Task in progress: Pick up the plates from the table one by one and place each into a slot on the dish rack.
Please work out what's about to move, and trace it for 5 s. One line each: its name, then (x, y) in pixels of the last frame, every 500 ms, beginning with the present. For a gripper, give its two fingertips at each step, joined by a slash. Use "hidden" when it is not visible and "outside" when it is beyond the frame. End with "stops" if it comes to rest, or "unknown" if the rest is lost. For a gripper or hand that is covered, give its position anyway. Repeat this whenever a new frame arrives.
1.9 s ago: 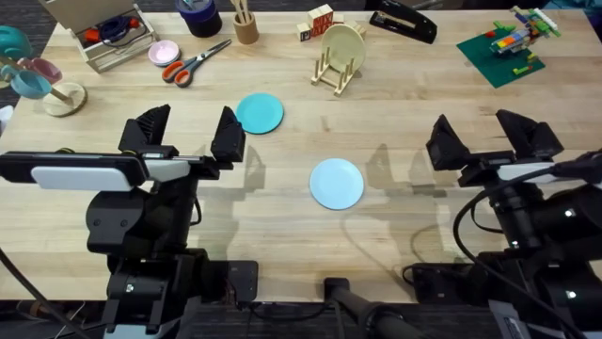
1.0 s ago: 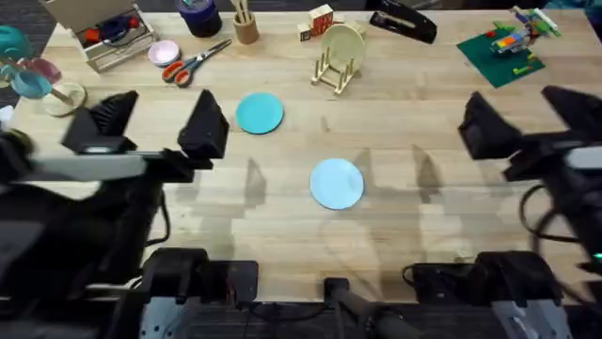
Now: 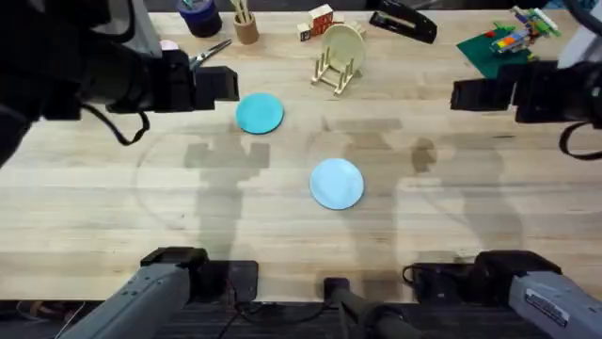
robot's left gripper: (166, 95)/(221, 91) (203, 79)/(203, 79) (220, 81)/(220, 81) (238, 95)/(238, 95) (244, 107)/(244, 107) (248, 109)/(248, 109) stops
robot's right gripper: (460, 97)/(517, 96) (458, 99)/(514, 98) (458, 99)/(514, 98) (458, 99)/(514, 98) (458, 99)/(514, 98) (458, 99)/(514, 98) (442, 97)/(491, 99) (355, 68)/(394, 75) (286, 80)/(318, 94) (262, 84)/(295, 101) (259, 88)/(283, 101)

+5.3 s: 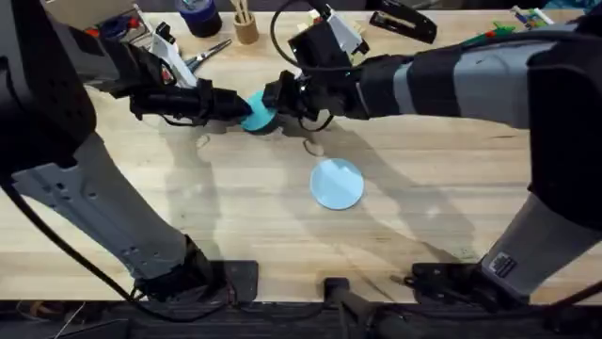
teal plate: (260, 109) (276, 97) (313, 77) (355, 47) (371, 16) (369, 0) (351, 0) (347, 22) (341, 40) (340, 48) (340, 52)
robot's left gripper: (249, 108)/(249, 108) (248, 108)/(248, 108) (242, 80)/(242, 80) (252, 100)/(252, 100) (224, 103)/(276, 124) stops
robot's right gripper: (270, 105)/(272, 106) (270, 102)/(271, 102) (320, 68)/(320, 68) (366, 28)/(366, 28) outside outside outside (347, 14)/(347, 14) (341, 31)/(341, 31) (339, 35)/(339, 35) (338, 37)/(340, 34)

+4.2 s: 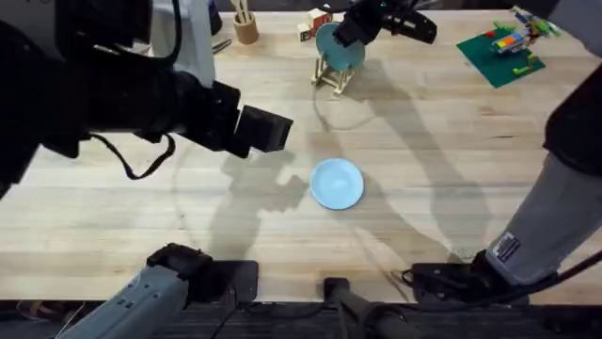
robot's left gripper: (222, 103)/(275, 123) (223, 105)/(275, 124) (223, 105)/(275, 124) (223, 105)/(275, 124) (223, 105)/(275, 124) (227, 106)/(278, 125) (248, 125)/(275, 135) (298, 142)/(298, 142) (308, 160)/(308, 160) (309, 169)/(309, 169) (312, 171)/(313, 171)
robot's right gripper: (339, 36)/(339, 36) (339, 35)/(339, 35) (337, 37)/(340, 33) (351, 24)/(356, 17) (374, 18)/outside (422, 54)/outside (425, 138)/(471, 102) (425, 140)/(473, 108) stops

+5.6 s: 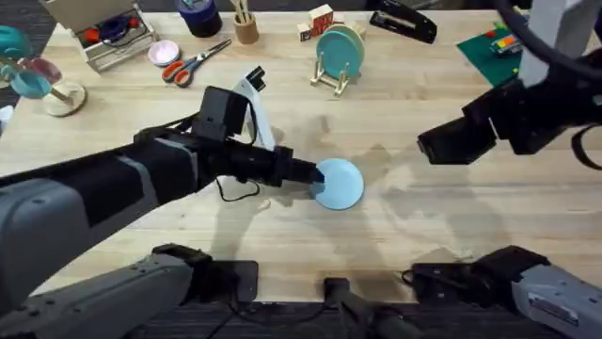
robot's right gripper: (425, 140)/(474, 110) (425, 140)/(474, 110) (425, 140)/(474, 110) (420, 143)/(468, 116) (381, 163)/(418, 145) (361, 178)/(394, 172) (346, 183)/(374, 184) (342, 176)/(369, 182) (336, 175)/(361, 183) (343, 178)/(352, 181) (348, 180)/(348, 180)

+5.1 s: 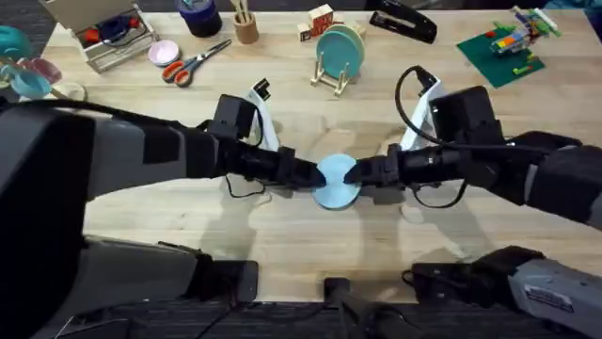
light blue plate: (336, 181) (335, 152) (357, 103) (368, 56) (368, 25) (368, 1) (364, 3) (357, 11) (340, 33) (337, 45) (335, 49)
robot's left gripper: (323, 179)/(323, 179) (314, 150)/(314, 150) (271, 121)/(271, 121) (244, 111)/(266, 121) (232, 105)/(279, 127) stops
robot's right gripper: (348, 180)/(348, 180) (348, 152)/(348, 152) (371, 102)/(371, 102) (381, 52)/(381, 52) outside outside outside (365, 2)/(365, 2) (348, 27)/(348, 27) (344, 34)/(344, 34) (341, 44)/(341, 43)

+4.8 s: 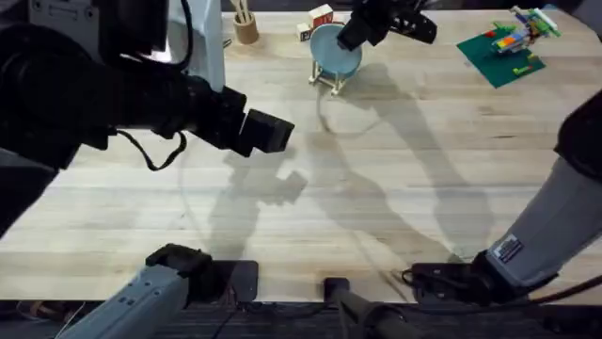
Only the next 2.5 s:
light blue plate: (336, 49) (334, 50) (332, 50) (329, 55) (329, 63) (325, 63)

